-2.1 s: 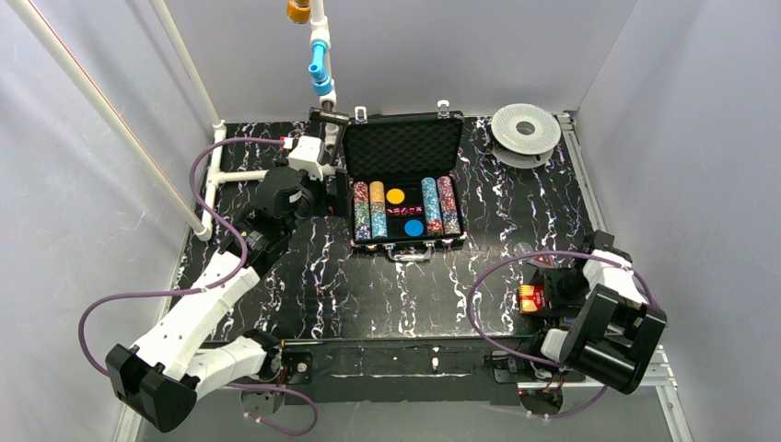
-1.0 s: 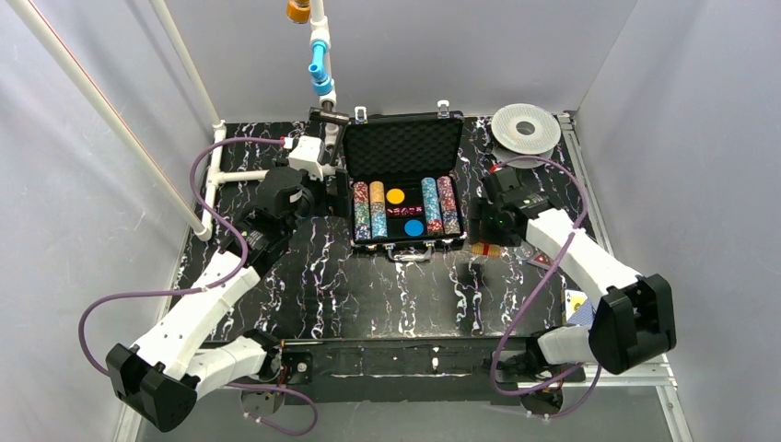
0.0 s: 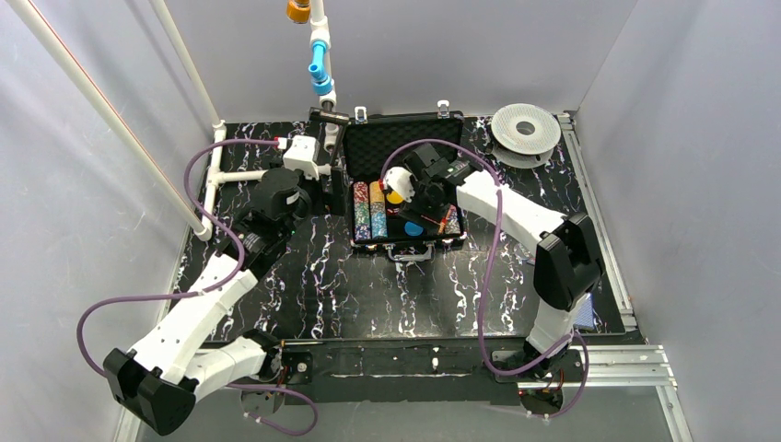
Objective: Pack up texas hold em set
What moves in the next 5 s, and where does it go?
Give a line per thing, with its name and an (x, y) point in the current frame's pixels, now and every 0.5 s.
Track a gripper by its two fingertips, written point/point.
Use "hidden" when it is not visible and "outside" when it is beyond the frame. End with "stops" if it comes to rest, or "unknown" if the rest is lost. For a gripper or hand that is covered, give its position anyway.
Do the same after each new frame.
red and yellow card deck: (434, 217) (422, 219) (415, 221) (410, 223) stops
left gripper: (339, 209)/(338, 172) (325, 204)/(320, 168) stops
right gripper: (432, 226)/(431, 208) (419, 228)/(420, 210) (411, 231)/(413, 212) (407, 232)/(408, 214) (407, 233)/(408, 215) (408, 233)/(409, 215) (409, 233)/(410, 215) (407, 234)/(410, 214) (395, 230)/(410, 212) (386, 207)/(411, 200) (386, 201)/(408, 197)

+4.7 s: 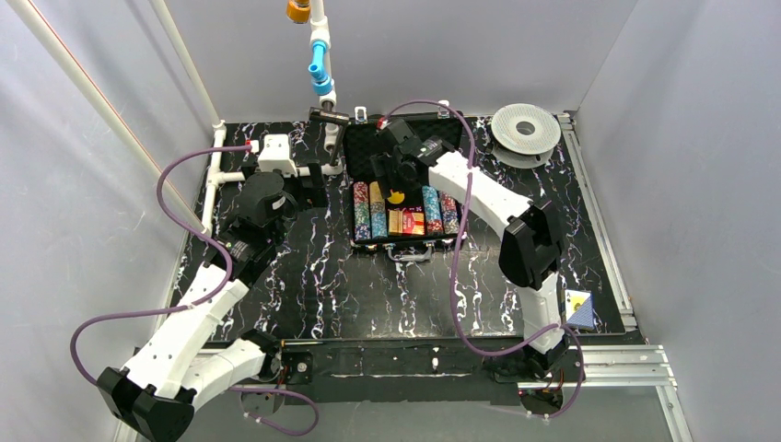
blue card deck: (580, 309) (580, 309) (580, 309) (580, 309) (580, 309) (580, 309) (580, 309) (580, 309) (578, 307) (574, 305) (563, 301)
right gripper: (386, 194)/(410, 190) (386, 207)/(406, 203) (385, 218)/(402, 213) (383, 223)/(400, 218) (379, 210)/(398, 206) (415, 226)/(435, 224) (482, 238)/(507, 250) (546, 262)/(560, 288) (591, 278)/(602, 305) (592, 282)/(601, 308) (571, 281)/(581, 307)

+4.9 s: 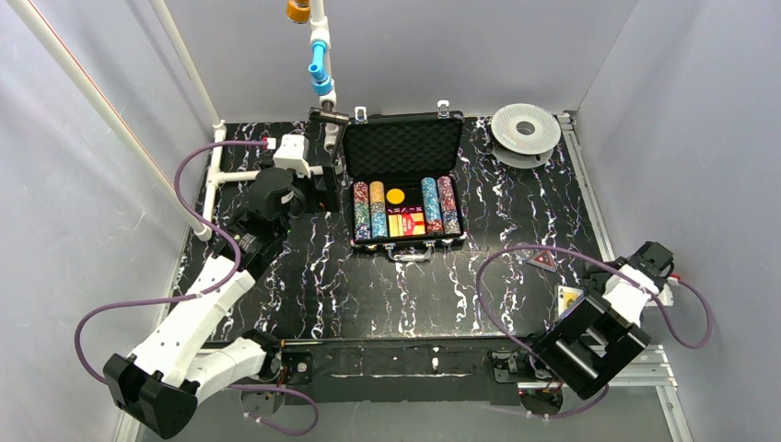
blue card deck: (571, 304) (539, 292) (536, 291) (534, 290) (530, 286) (520, 270) (498, 232) (465, 197) (433, 198) (411, 192) (406, 193)
right gripper: (582, 283)/(589, 309) (539, 273)/(557, 300) (533, 273)/(552, 295) (529, 273)/(550, 291) (526, 268)/(548, 287) (513, 254)/(538, 269) (485, 226)/(512, 228) (451, 202)/(474, 193) (415, 208)/(437, 202) (399, 201)/(417, 193) (392, 203)/(409, 195)

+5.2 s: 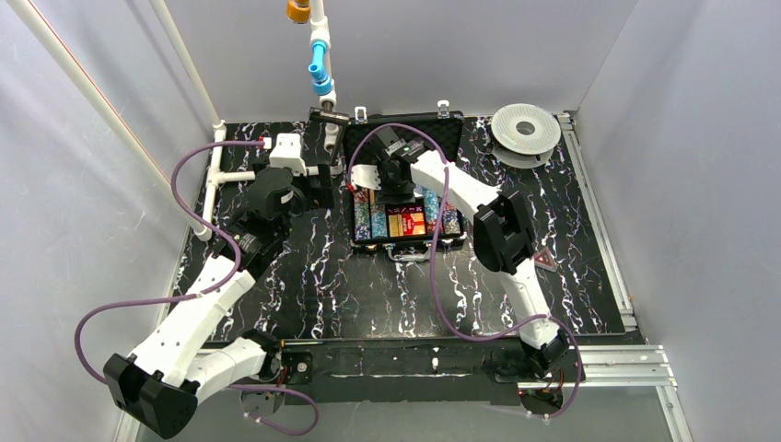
right gripper: (392, 203)/(409, 194) (391, 203)/(408, 194) (390, 203)/(408, 194) (390, 203)/(408, 194) (390, 203)/(408, 194) (386, 203)/(408, 192) (379, 194)/(408, 185) (372, 185)/(401, 190) (368, 192)/(391, 196) (369, 194)/(391, 199) (380, 198)/(401, 207)

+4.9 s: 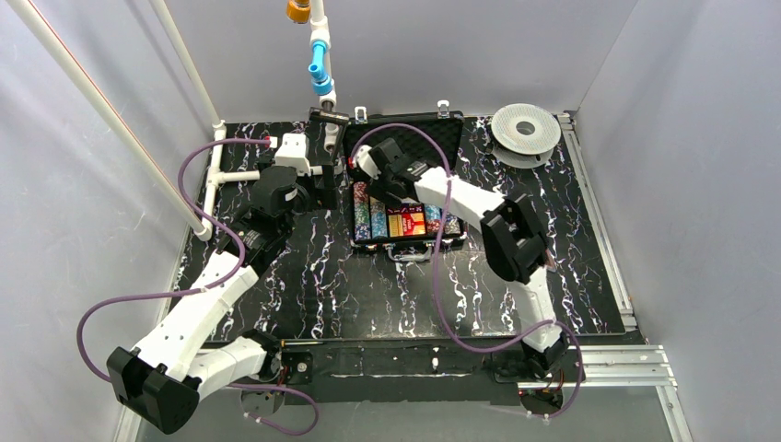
left gripper: (332, 204)/(330, 168) (333, 204)/(330, 168) (337, 187)/(333, 149) (339, 190)/(337, 152) (341, 197)/(341, 160) (342, 197)/(342, 160) (340, 196)/(340, 160) stops
right gripper: (375, 195)/(397, 204) (427, 221)/(441, 235) (480, 224)/(498, 237) (503, 228)/(527, 241) (518, 240)/(542, 256) (533, 252)/(550, 271) (535, 249)/(550, 269) (536, 245)/(550, 266) (538, 243)/(550, 262) (540, 241)/(549, 260) (537, 235)/(548, 251)

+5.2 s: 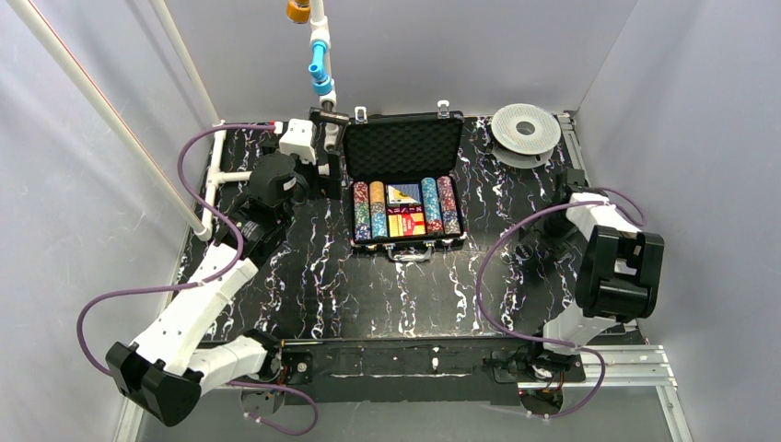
clear round dealer button: (524, 252) (522, 251) (521, 249) (521, 249) (520, 247) (512, 232) hidden (416, 195) (408, 193) stops
right gripper: (536, 232)/(548, 248) (516, 238)/(536, 252) (512, 242)/(532, 254) (512, 243)/(530, 253) (511, 242)/(528, 252) (504, 227)/(520, 236) (441, 202)/(460, 206) (407, 195)/(425, 196) (398, 192)/(417, 193) stops

